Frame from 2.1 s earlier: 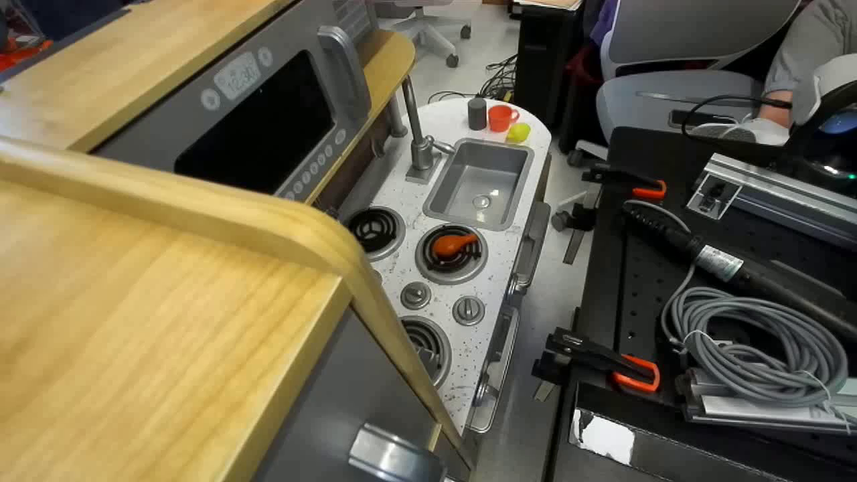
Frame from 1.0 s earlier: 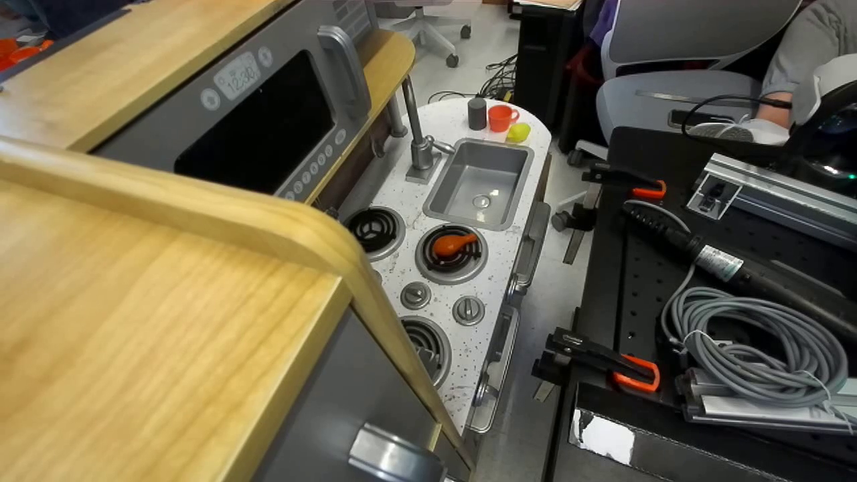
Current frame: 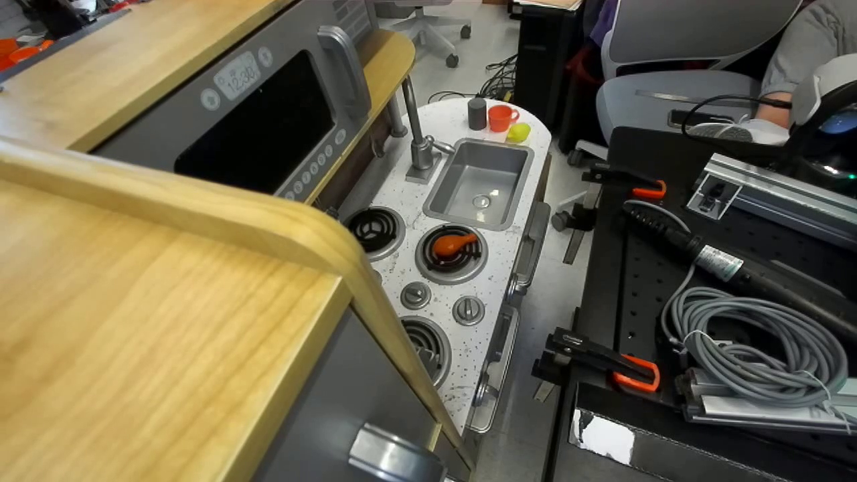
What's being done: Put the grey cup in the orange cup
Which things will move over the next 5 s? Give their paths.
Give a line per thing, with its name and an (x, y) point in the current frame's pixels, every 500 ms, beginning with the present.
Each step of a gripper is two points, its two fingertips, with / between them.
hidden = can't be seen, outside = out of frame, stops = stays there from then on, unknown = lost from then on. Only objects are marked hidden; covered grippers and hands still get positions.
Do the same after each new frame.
gripper: outside outside outside/(670, 6) (609, 92)/(585, 123) (568, 107)/(531, 131) (545, 86)/(504, 105) (519, 89)/(479, 103) (498, 93)/(460, 104) (497, 97)/(461, 107) (489, 96)/(454, 103) (480, 105)/(462, 109)

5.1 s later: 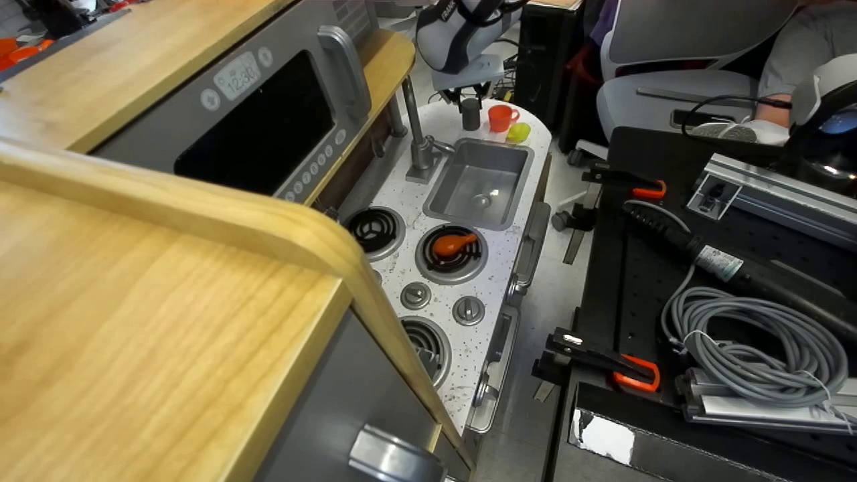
grey cup: (470, 114) (462, 108) (454, 101) (469, 92) (489, 83) (516, 79) (520, 84) (505, 96) (499, 96) (493, 96) (489, 98)
gripper: (480, 105)/(462, 108) (472, 100)/(457, 103) (462, 93)/(447, 95) (462, 87)/(446, 90) (490, 73)/(473, 76) (525, 69)/(509, 73) (528, 75)/(511, 80) (511, 86)/(496, 91) (494, 79)/(478, 84) (493, 86)/(478, 90) (496, 86)/(481, 90)

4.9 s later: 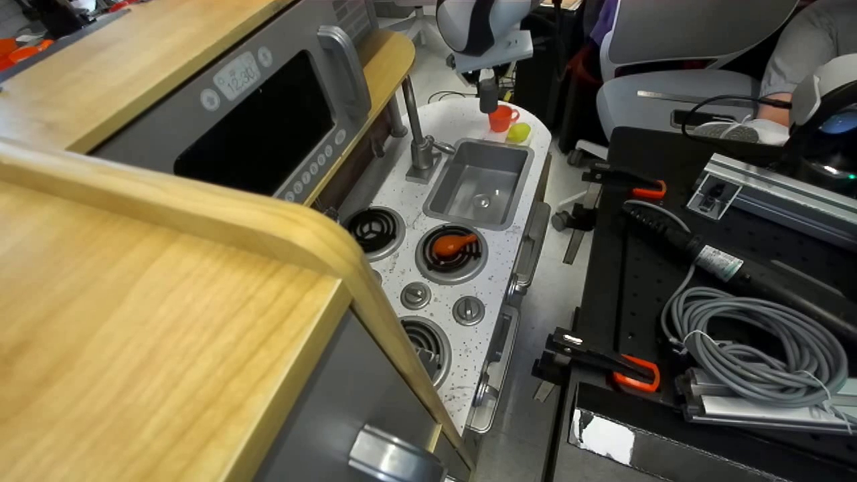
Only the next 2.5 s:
grey cup: (489, 96) (493, 106) (497, 112) stops
gripper: (496, 86)/(480, 90) (502, 90)/(487, 94) (507, 90)/(481, 97) (497, 84)/(458, 95) (484, 130)/(443, 147) (479, 150)/(445, 177)

